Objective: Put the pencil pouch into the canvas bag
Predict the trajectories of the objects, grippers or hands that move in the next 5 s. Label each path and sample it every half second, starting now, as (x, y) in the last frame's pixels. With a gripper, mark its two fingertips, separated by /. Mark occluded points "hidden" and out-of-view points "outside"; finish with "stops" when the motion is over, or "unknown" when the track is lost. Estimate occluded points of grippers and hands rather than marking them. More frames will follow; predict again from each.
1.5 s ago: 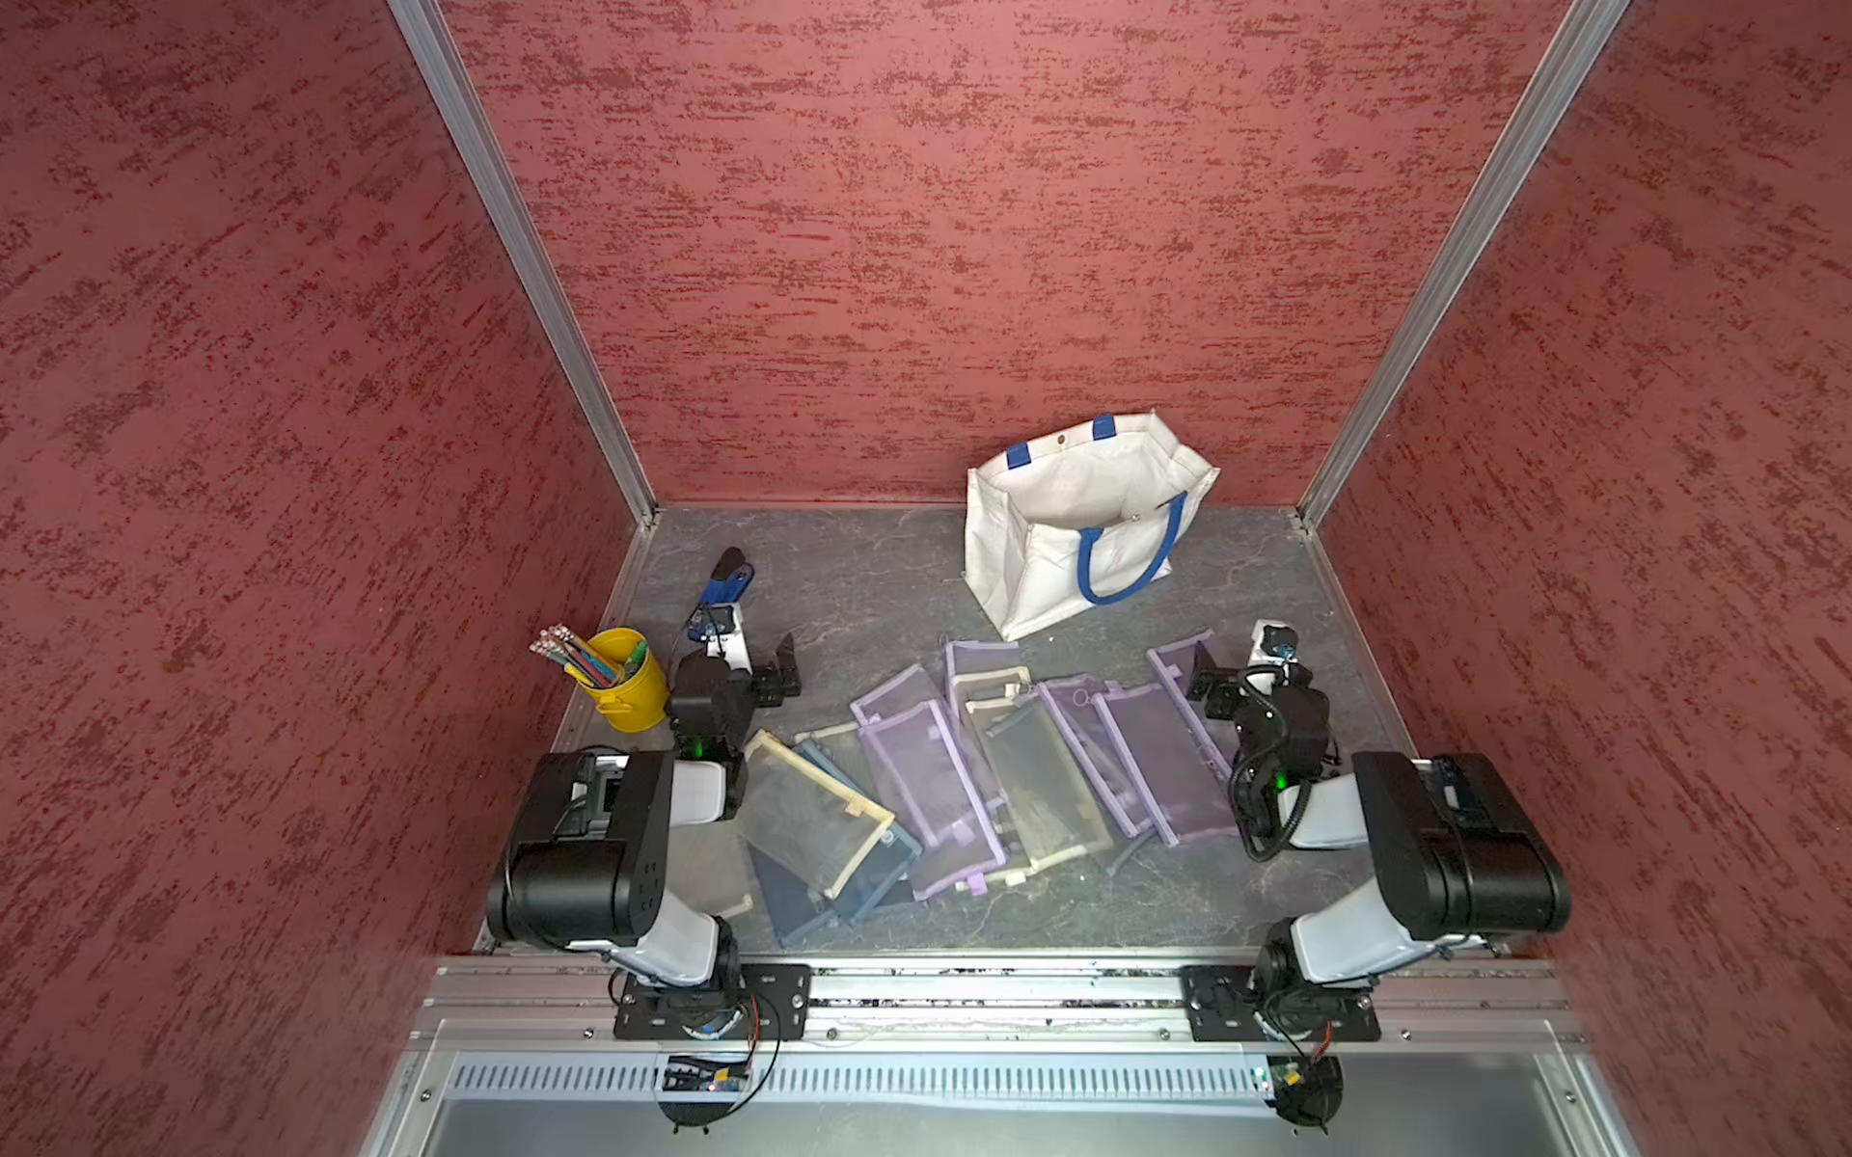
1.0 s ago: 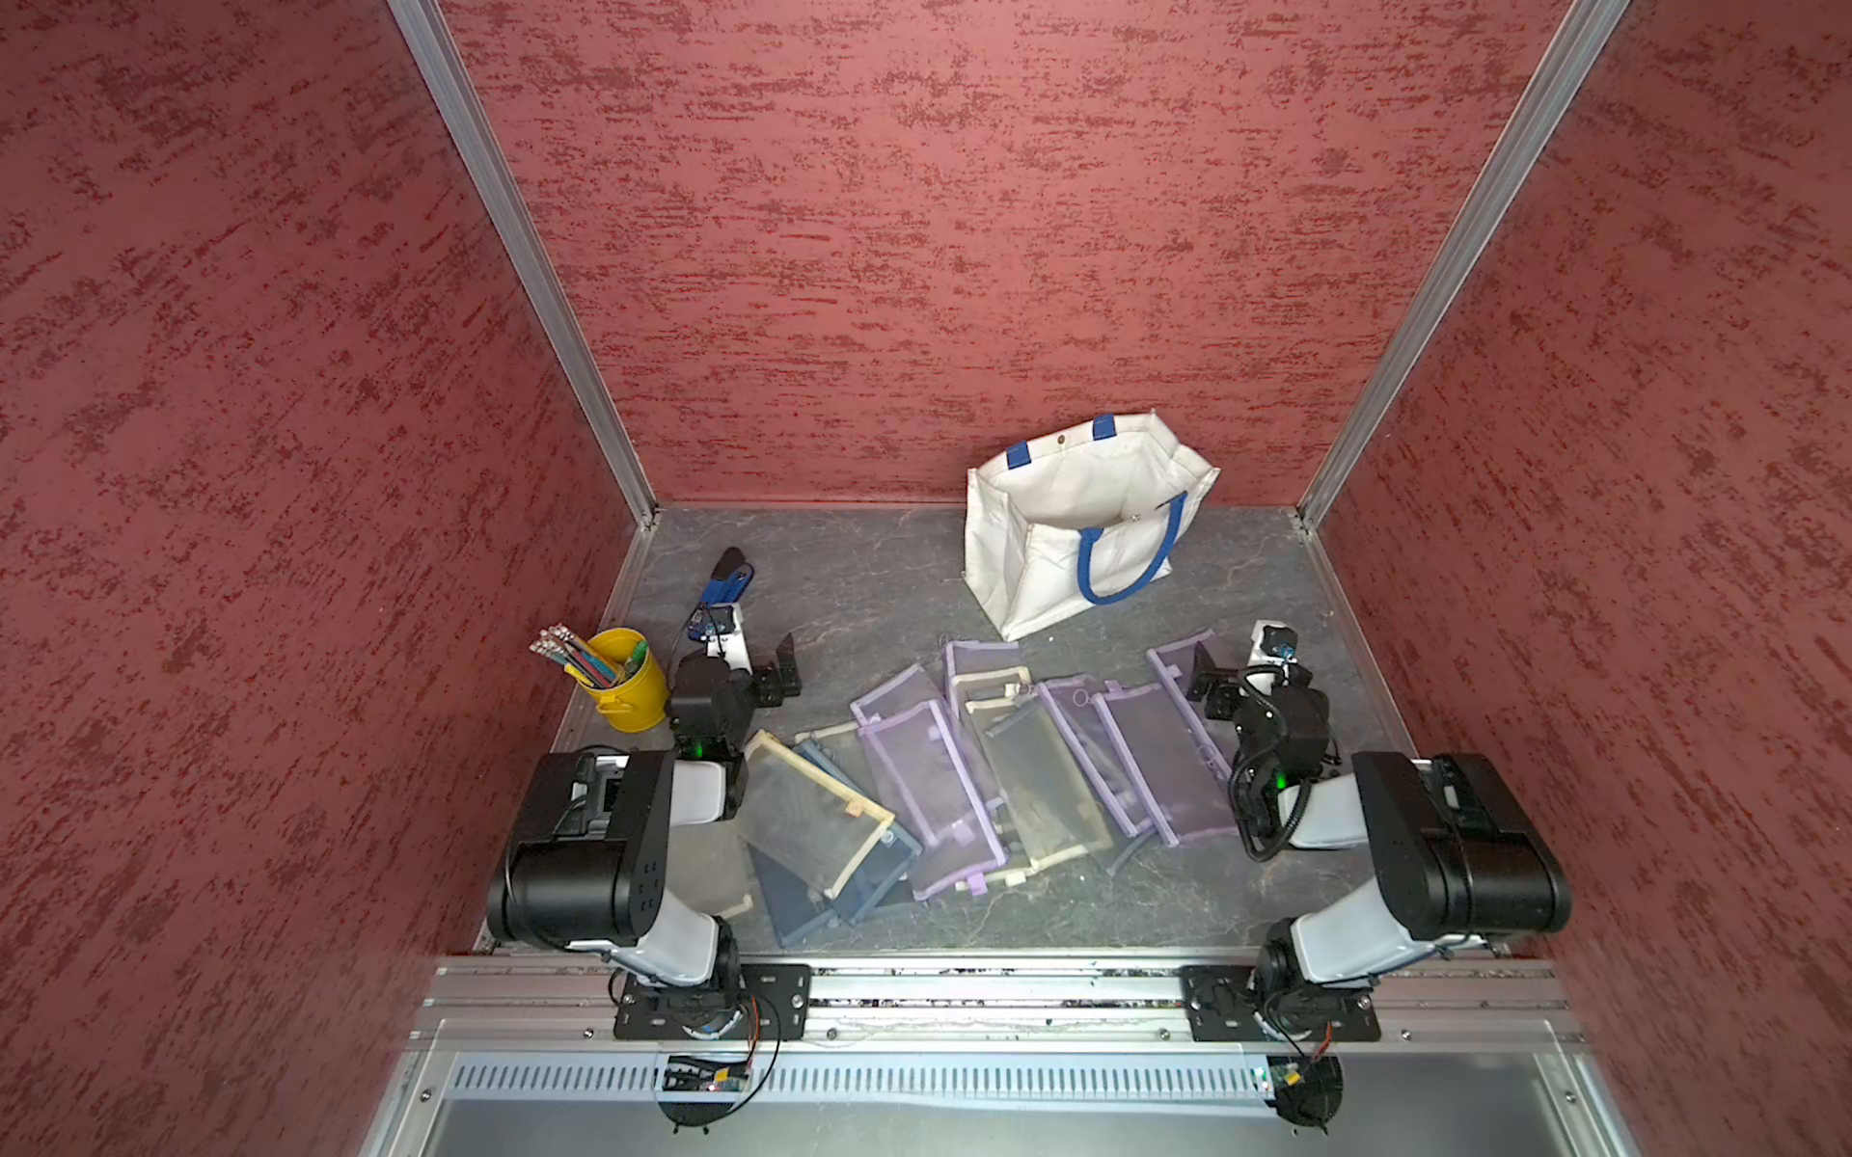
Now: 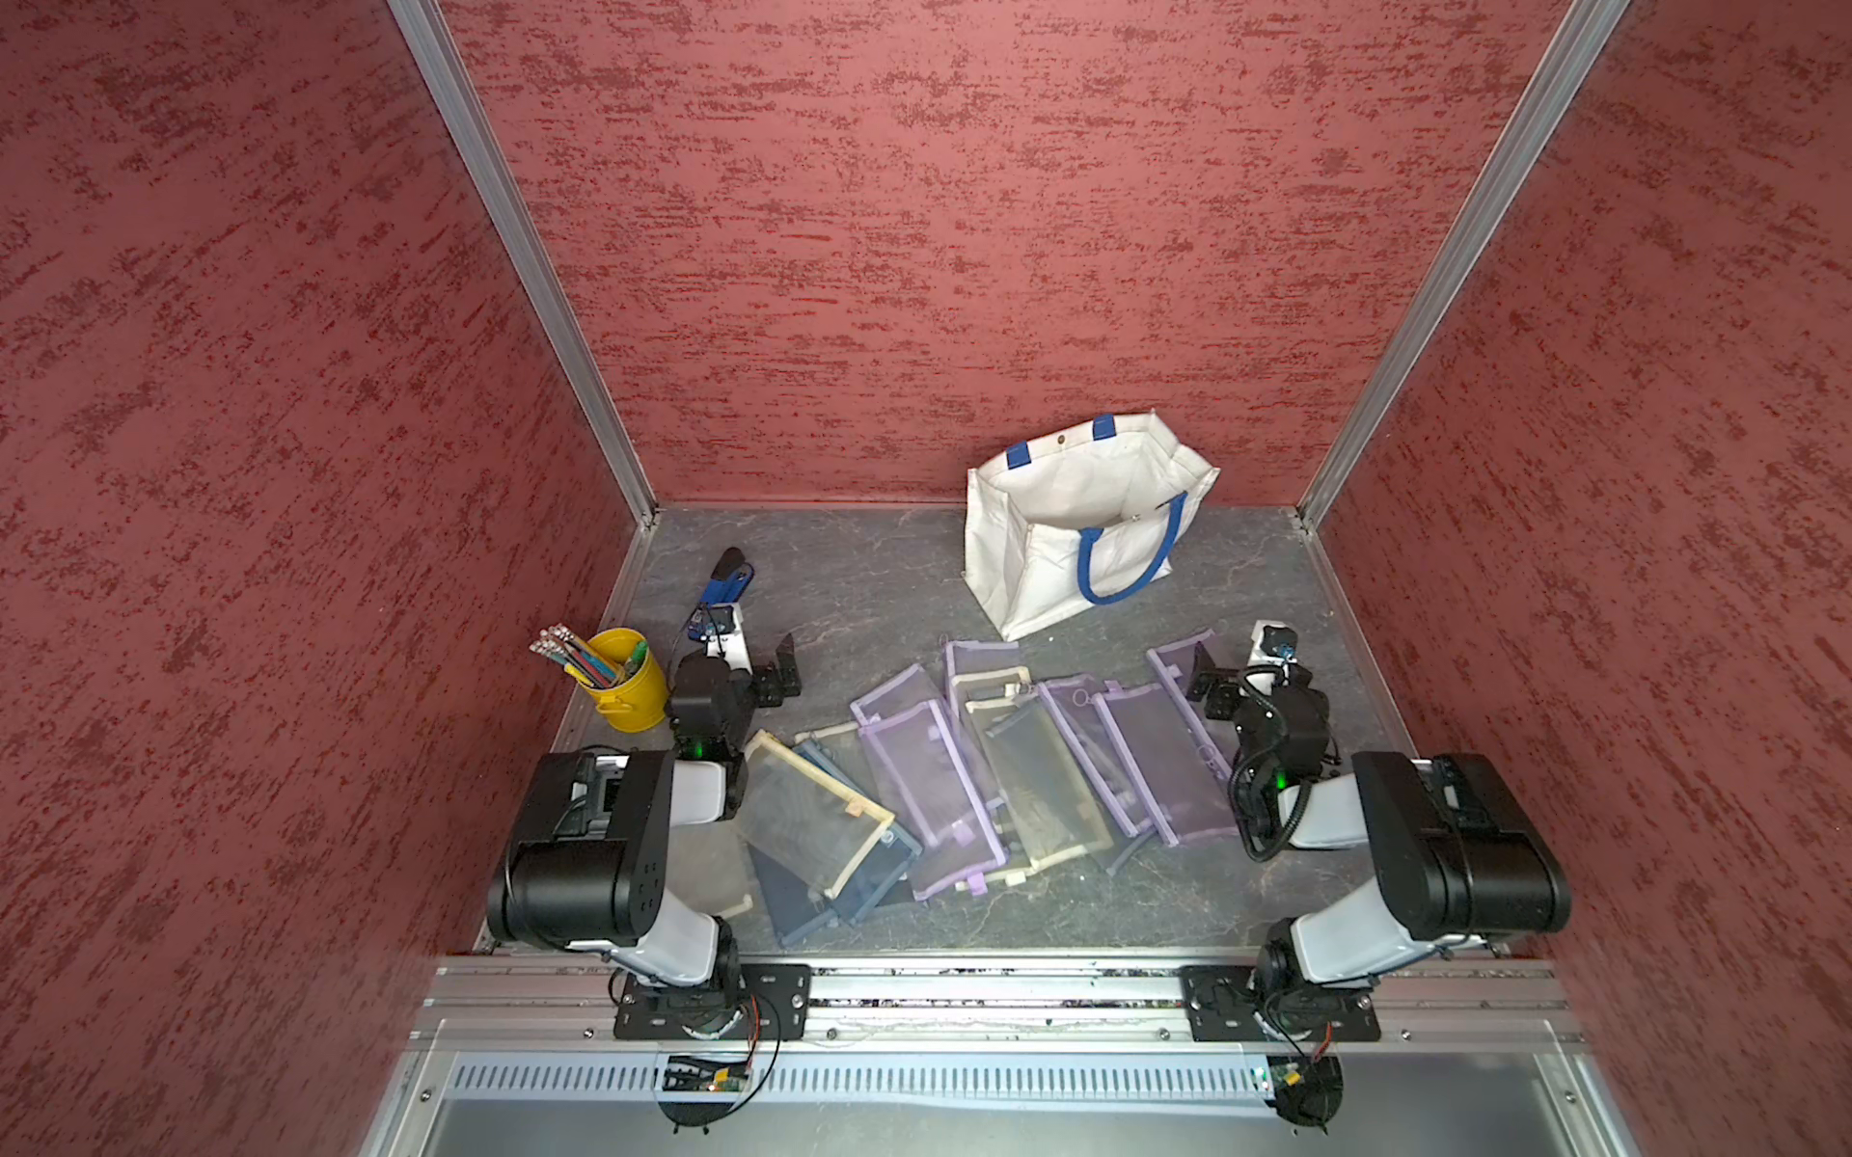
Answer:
purple mesh pouch: (1166, 761) (1166, 761) (1166, 761) (1166, 761) (1166, 761) (1166, 761) (1149, 753) (1092, 708) (1023, 657) (999, 621) (1016, 596)
robot's left gripper: (722, 642)/(789, 637) (730, 603)/(801, 599) (940, 650)/(1007, 641) (1098, 739)/(1156, 718) (1101, 736)/(1144, 708) (1113, 755)/(1149, 732) (1130, 743)/(1132, 742) (1064, 666)/(1065, 665) (971, 621)/(973, 620) (966, 598)/(967, 597) (982, 568)/(983, 568)
robot's right gripper: (1203, 645)/(1271, 653) (1234, 578)/(1309, 596) (1173, 685)/(1233, 717) (1187, 712)/(1232, 757) (1185, 725)/(1223, 774) (1178, 731)/(1211, 776) (1172, 749)/(1203, 793) (1160, 691)/(1185, 721) (1115, 632)/(1120, 637) (1076, 610)/(1083, 615) (1052, 599)/(1053, 601)

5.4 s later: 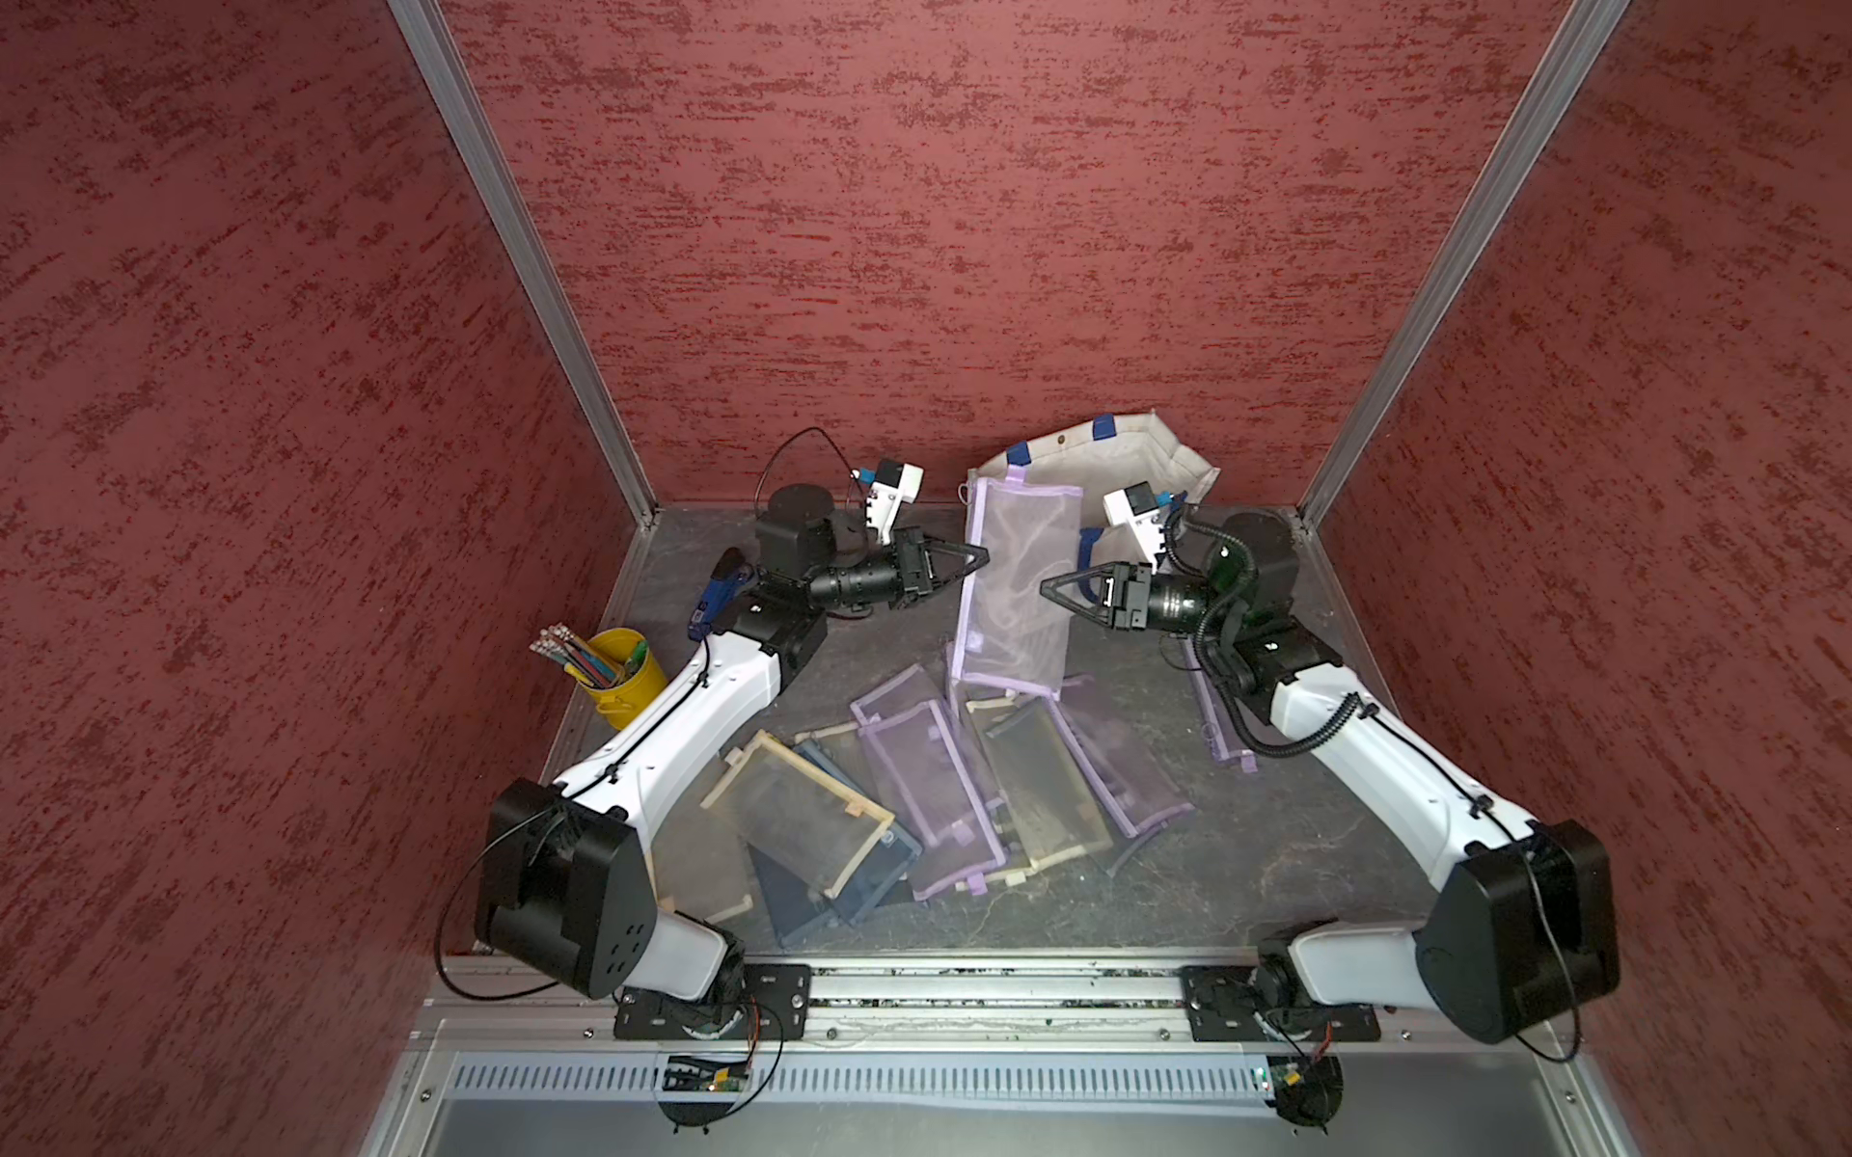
purple mesh pouch: (1019, 587) (1085, 463) (1077, 496) (1075, 514) stops
purple mesh pouch: (1111, 755) (1111, 755) (1111, 755) (1111, 755) (1111, 755) (1111, 755) (1111, 753) (1097, 745) (1075, 719) (1053, 683) (1037, 653)
robot's left gripper: (986, 558)/(987, 557) (914, 591)/(959, 568) (889, 618)/(941, 600) (909, 633)/(964, 619) (969, 673)/(1027, 660) (1034, 723)/(1074, 709) (1048, 753)/(1082, 736) (1075, 731)/(1076, 731) (1036, 676)/(1037, 675) (1001, 637)/(1002, 637) (1011, 638)/(1012, 637)
robot's right gripper: (1040, 586)/(1040, 586) (1093, 429)/(1093, 429) (1094, 452)/(1094, 452) (1102, 488)/(1102, 488) (1090, 478)/(1129, 504) (1126, 654)/(1172, 673) (1100, 712)/(1139, 740) (1092, 721)/(1128, 754) (1106, 664)/(1138, 679) (1076, 651)/(1081, 652) (1058, 648)/(1060, 648)

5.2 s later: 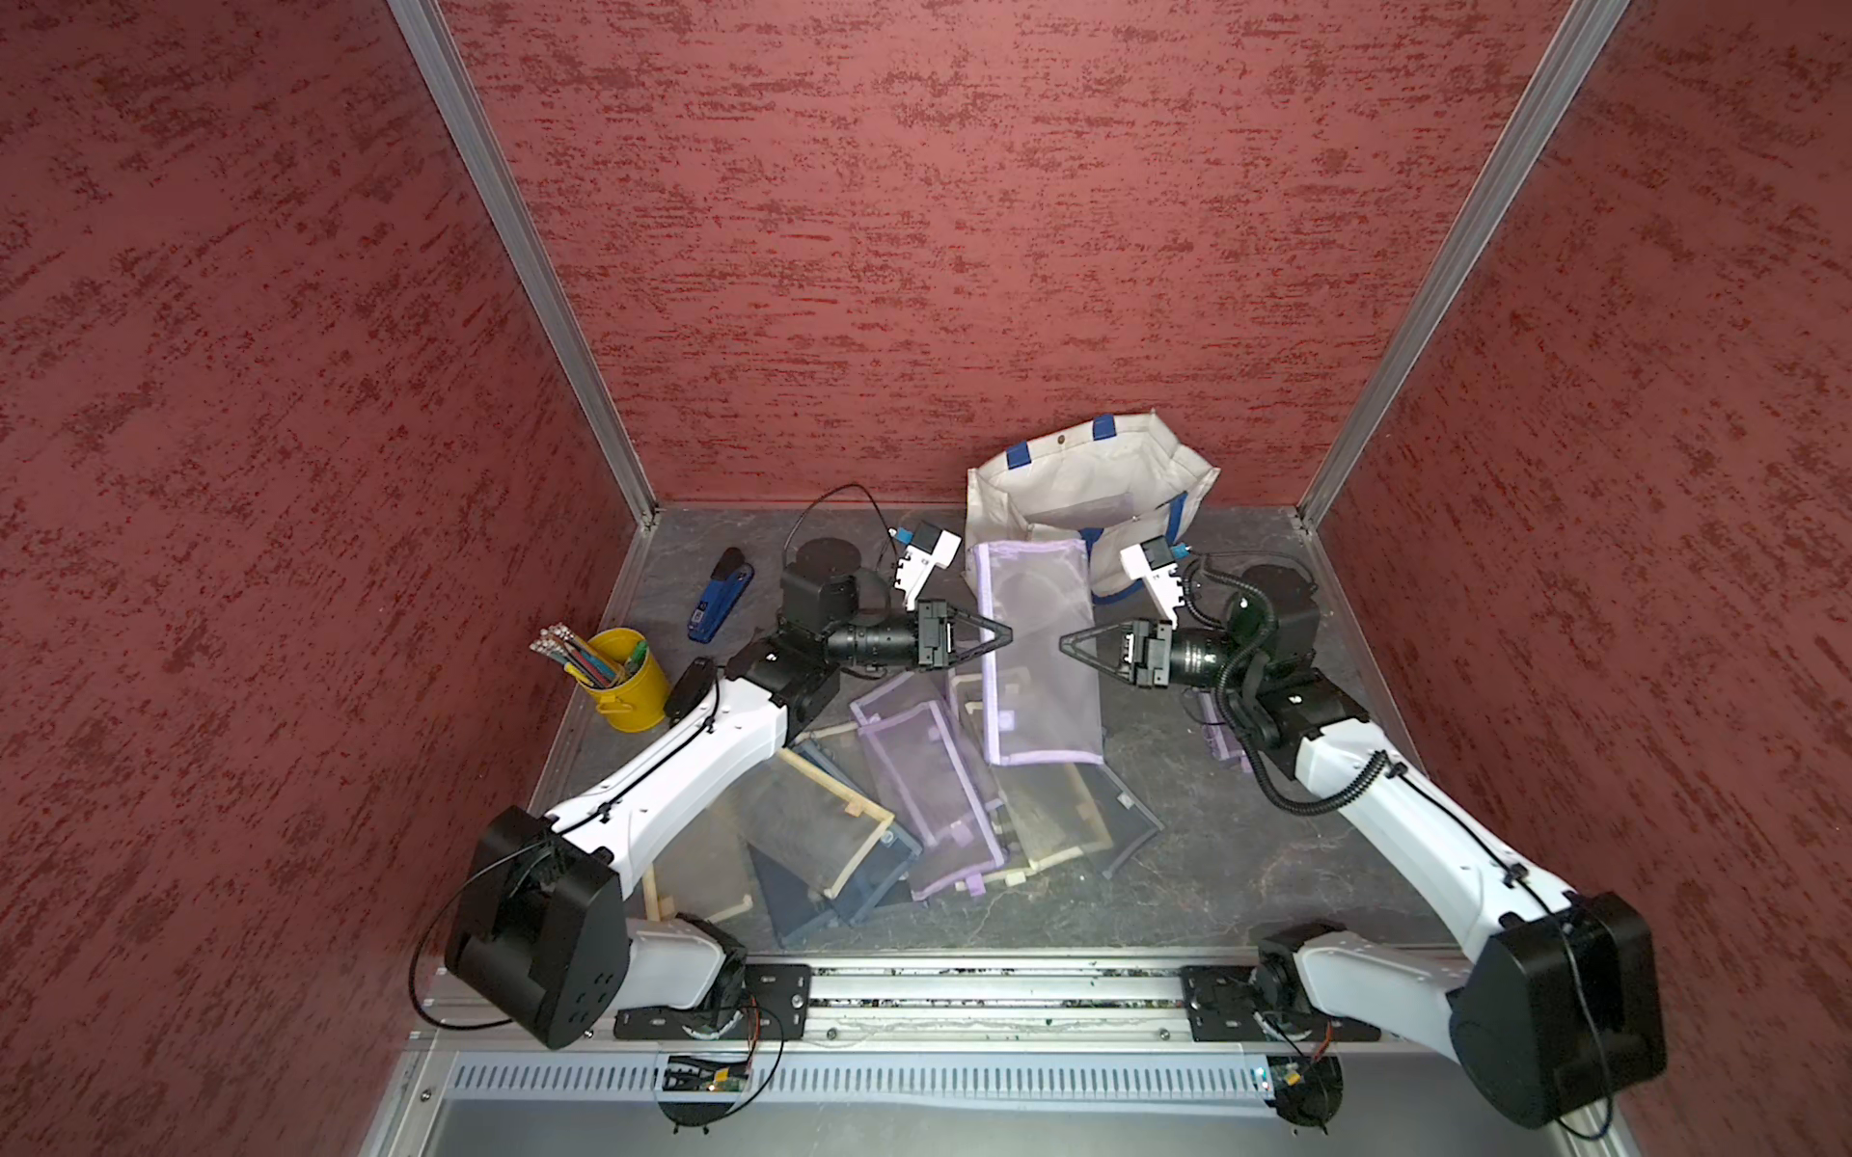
purple mesh pouch: (1039, 651) (1065, 512) (1082, 474) (1077, 506) (1081, 519) stops
gray mesh pouch: (1068, 784) (1068, 784) (1068, 784) (1068, 784) (1068, 784) (1068, 784) (1068, 784) (1054, 764) (1019, 713) (1005, 678) (1018, 677)
robot's left gripper: (1010, 637)/(1011, 636) (938, 628)/(983, 618) (944, 662)/(1001, 661) (949, 670)/(1009, 673) (953, 691)/(1013, 680) (1003, 744)/(1052, 729) (1012, 779)/(1054, 759) (1029, 789)/(1055, 774) (1026, 724)/(1026, 723) (987, 656)/(987, 656) (994, 656)/(995, 656)
robot's right gripper: (1058, 644)/(1058, 644) (1074, 497)/(1075, 497) (1108, 426)/(1108, 426) (1106, 467)/(1108, 470) (1100, 453)/(1136, 479) (1116, 673)/(1158, 687) (1084, 758)/(1120, 776) (1079, 772)/(1107, 789) (1081, 733)/(1104, 743) (1065, 661)/(1075, 660) (1046, 670)/(1049, 666)

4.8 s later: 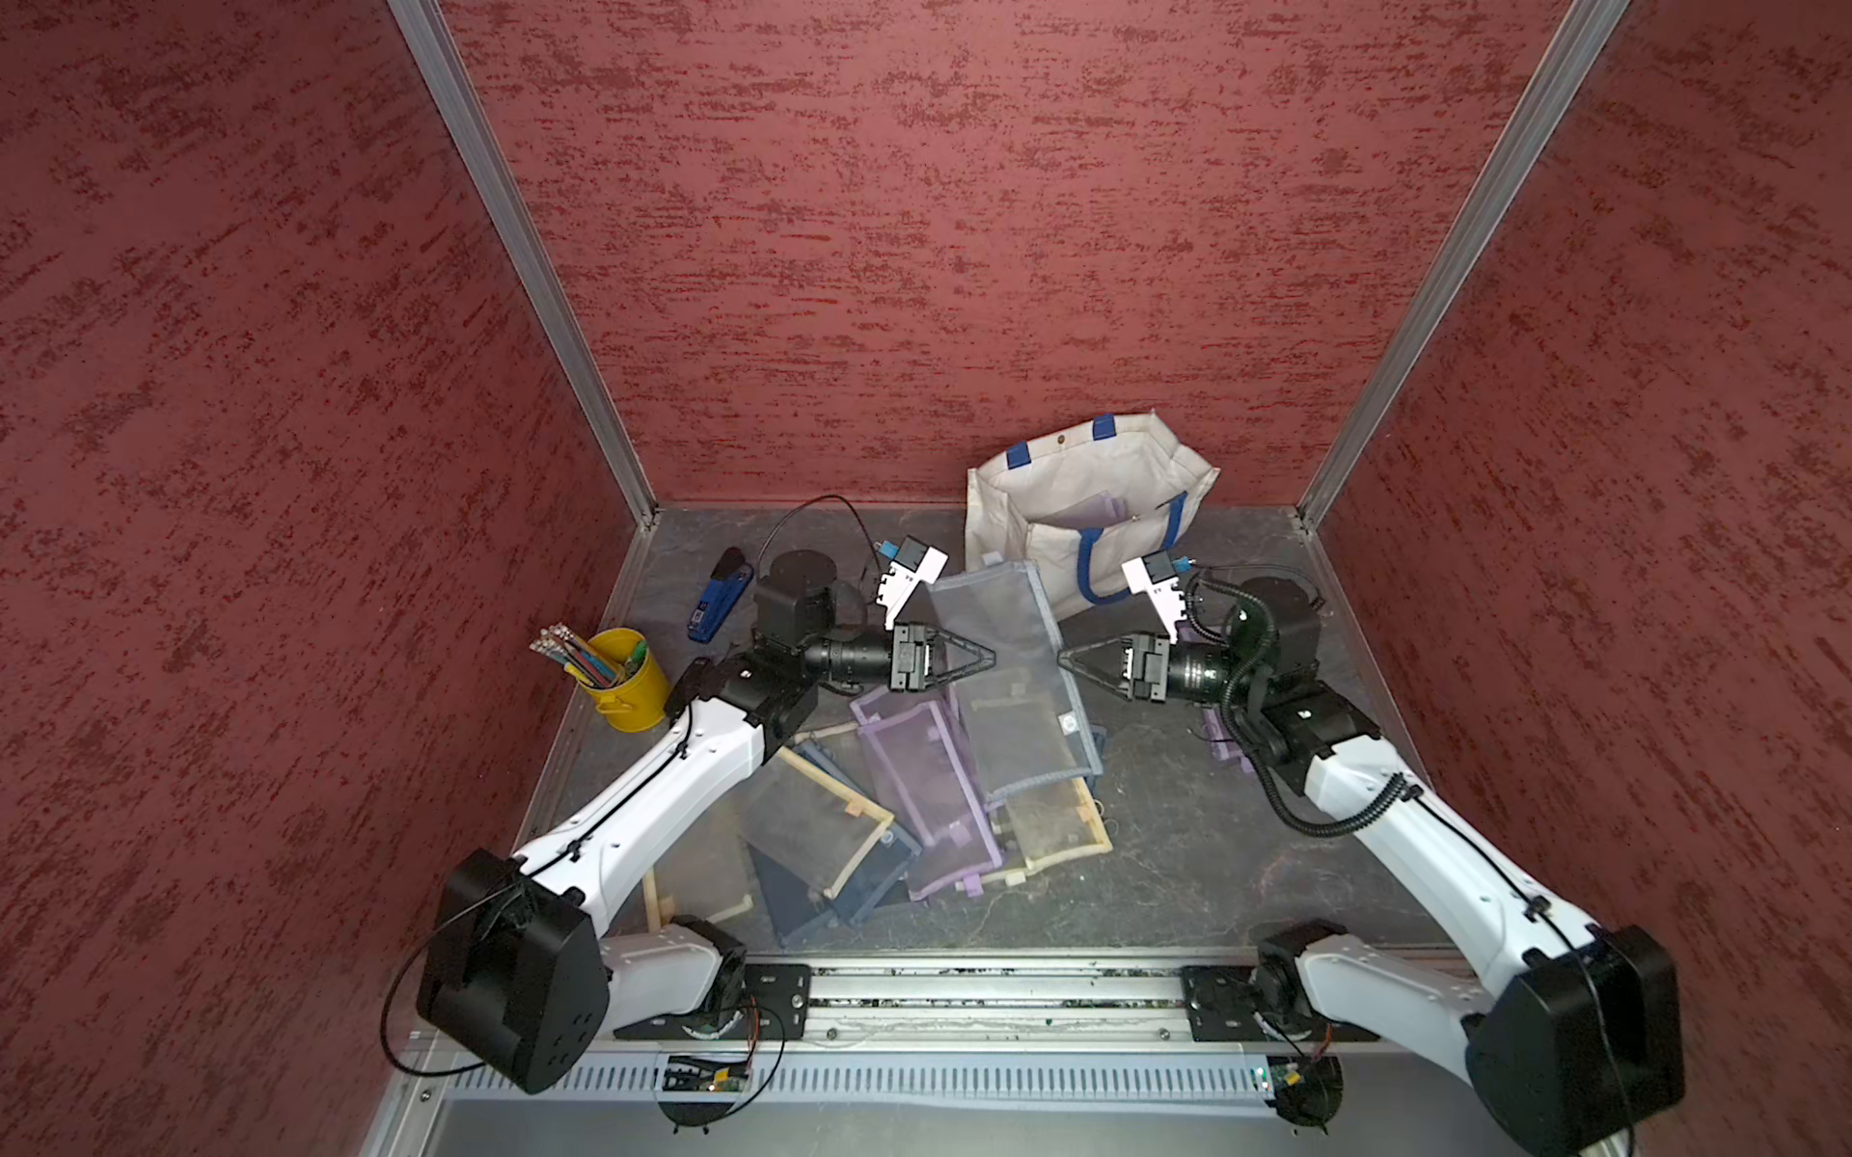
gray mesh pouch: (1016, 680) (1022, 674) (1024, 587) (1077, 428) (1083, 471) (1083, 498) (1079, 514) stops
robot's left gripper: (992, 659)/(992, 659) (998, 652)/(999, 652) (979, 649)/(994, 652) (940, 658)/(989, 661) (979, 687)/(1037, 705) (968, 680)/(1029, 696) (957, 689)/(1023, 693) (965, 746)/(1020, 736) (994, 773)/(1034, 756) (1011, 773)/(1041, 757) (1039, 744)/(1040, 743)
robot's right gripper: (1056, 659)/(1062, 657) (1044, 670)/(1045, 668) (1043, 637)/(1043, 637) (1090, 432)/(1091, 433) (1118, 436)/(1118, 436) (1104, 477)/(1108, 481) (1094, 473)/(1121, 496) (1116, 584)/(1164, 598) (1066, 739)/(1105, 756) (1054, 760)/(1083, 776) (1062, 742)/(1087, 754)

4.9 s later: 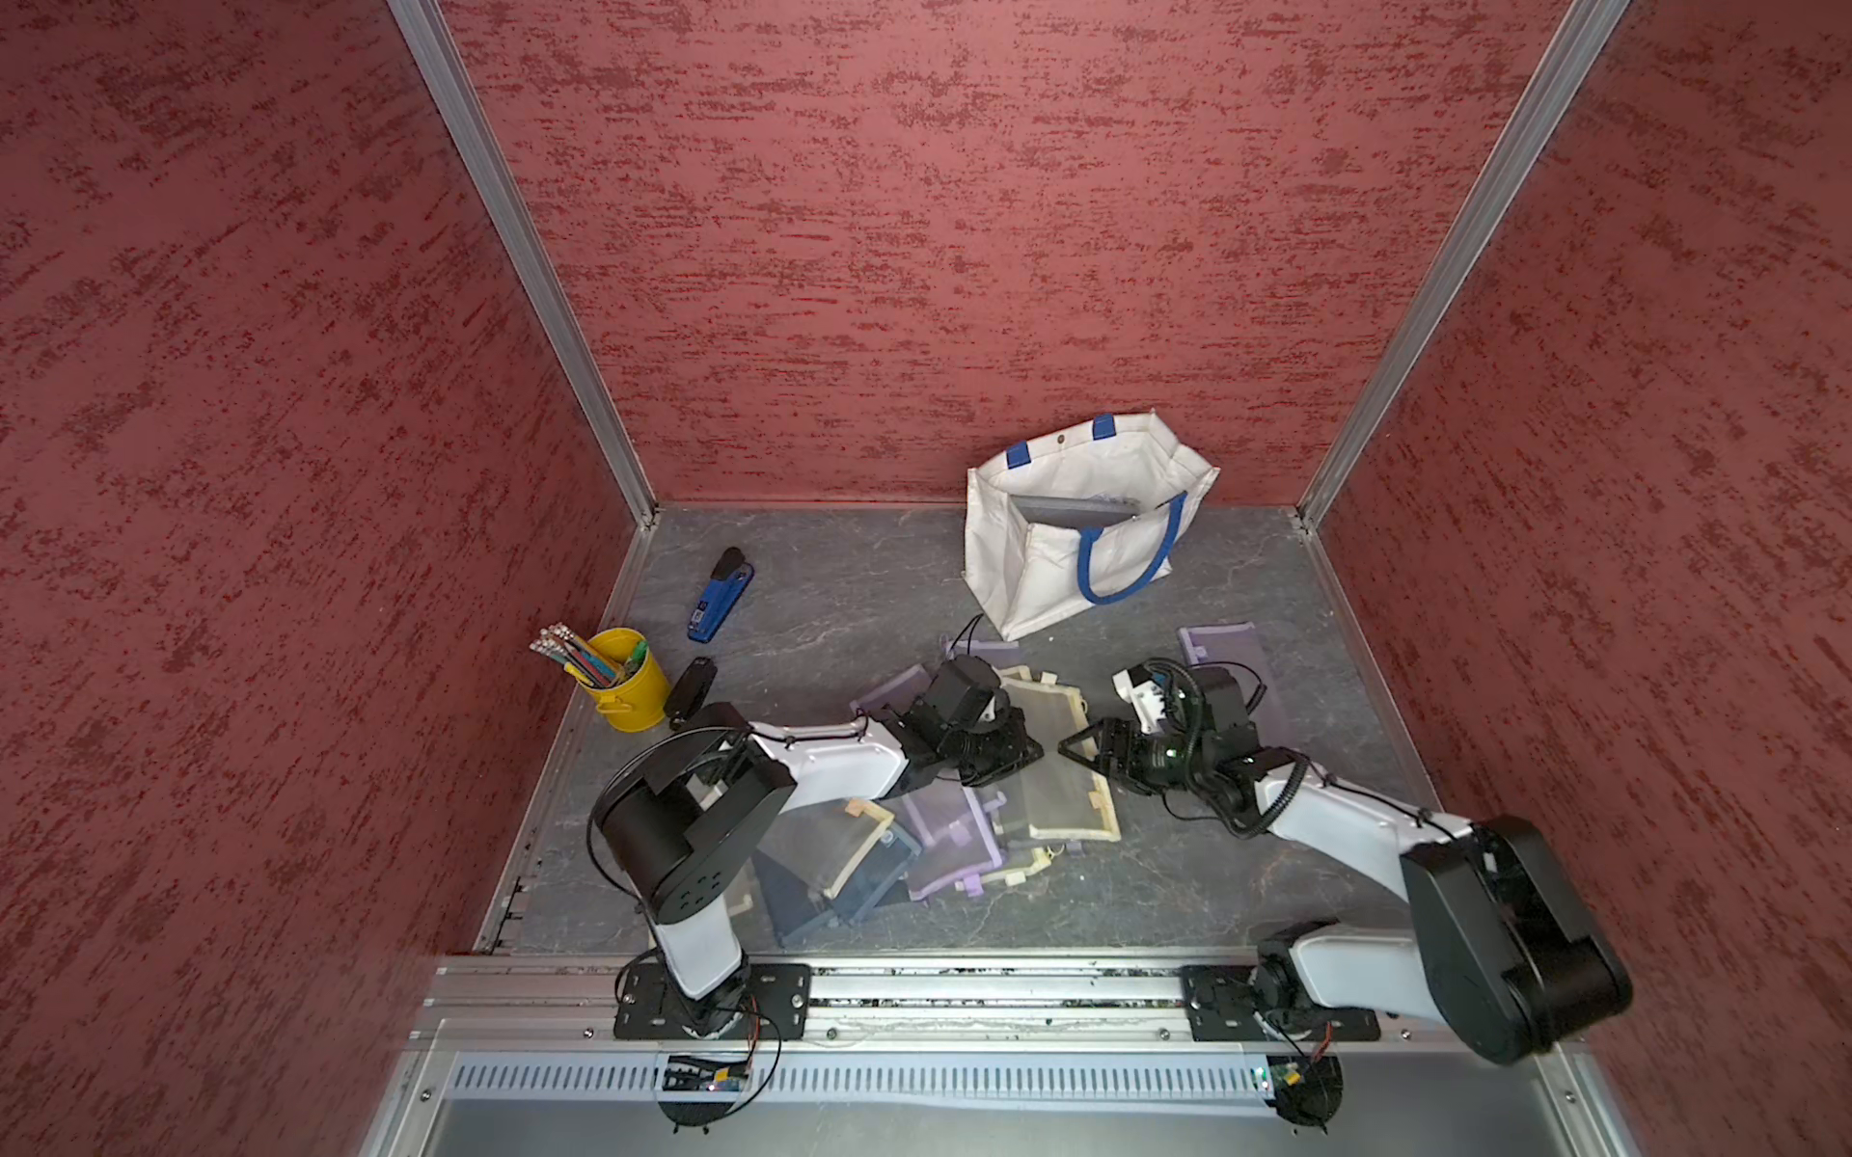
cream-edged mesh pouch: (1059, 761) (1025, 685) (1011, 639) (1022, 628) (1035, 518) (1088, 439) (1082, 487) (1079, 526) stops
robot's left gripper: (1040, 753)/(1042, 752) (991, 643)/(992, 643) (1002, 628)/(1002, 628) (1010, 621)/(1010, 621) (956, 619)/(992, 607) (914, 650)/(968, 644) (946, 684)/(1005, 686) (935, 686)/(996, 685) (900, 723)/(959, 706) (863, 790)/(919, 766) (856, 837)/(904, 807)
robot's right gripper: (1058, 749)/(1083, 763) (1068, 683)/(1088, 687) (1054, 631)/(1059, 636) (1039, 620)/(1040, 621) (1046, 515)/(1046, 515) (1109, 400)/(1109, 400) (1106, 468)/(1106, 468) (1093, 474)/(1111, 494) (1079, 459)/(1121, 486) (1029, 630)/(1074, 629) (957, 755)/(993, 746)

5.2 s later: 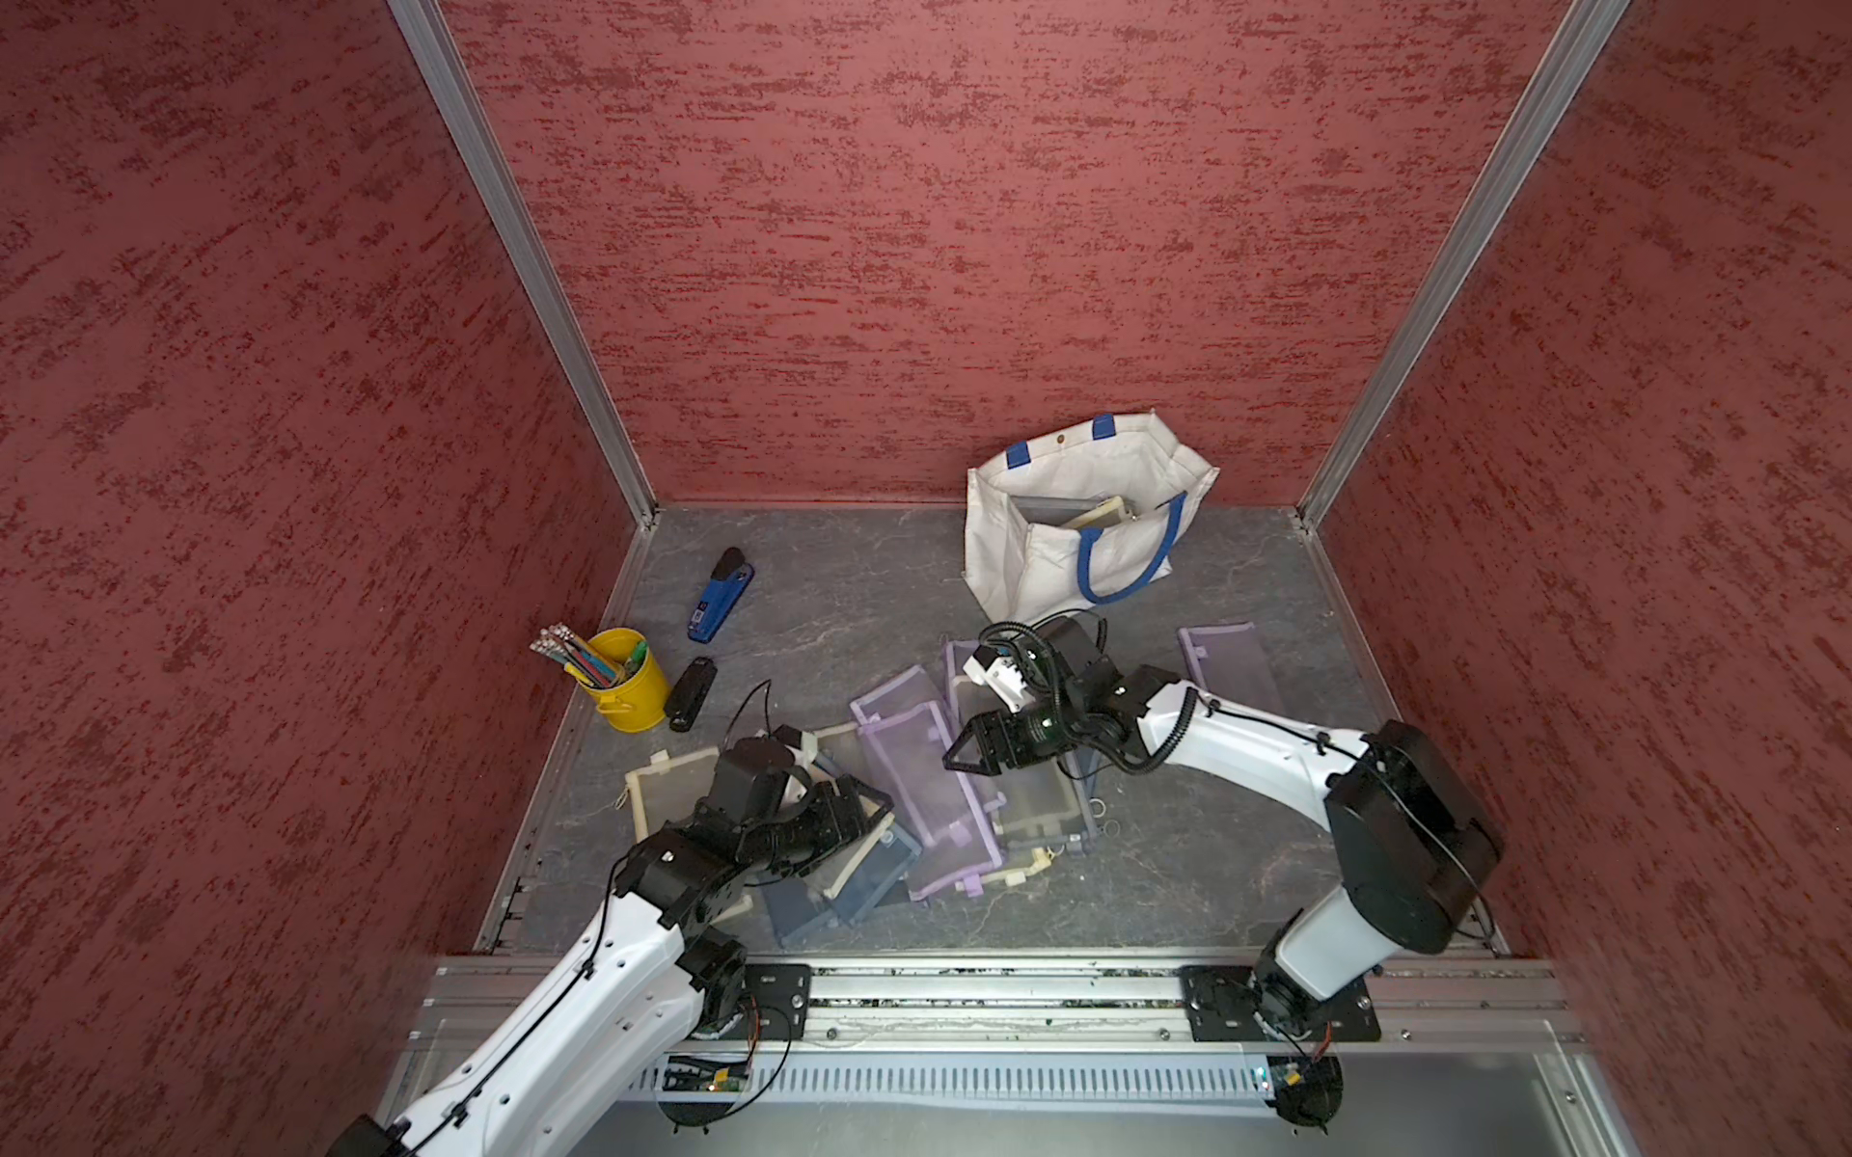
purple mesh pouch: (932, 793) (932, 793) (932, 793) (929, 795) (952, 751) (1018, 634) (1083, 516) (1111, 466) (1093, 508) (1091, 524) (1091, 524)
robot's left gripper: (852, 831)/(891, 805) (854, 808)/(883, 782) (880, 788)/(901, 770) (909, 775)/(909, 775) (899, 762)/(904, 759) (871, 706)/(928, 696) (975, 694)/(1040, 718) (993, 687)/(1064, 712) (933, 691)/(1005, 700) (940, 692)/(1012, 703) (1037, 716)/(1104, 730)
robot's right gripper: (945, 765)/(977, 757) (934, 769)/(965, 763) (932, 773)/(955, 769) (931, 769)/(944, 767) (937, 766)/(938, 766) (986, 545)/(986, 545) (1161, 397)/(1161, 397) (1147, 438)/(1147, 438) (1122, 468)/(1126, 475) (1114, 438)/(1153, 469) (1265, 598)/(1317, 631)

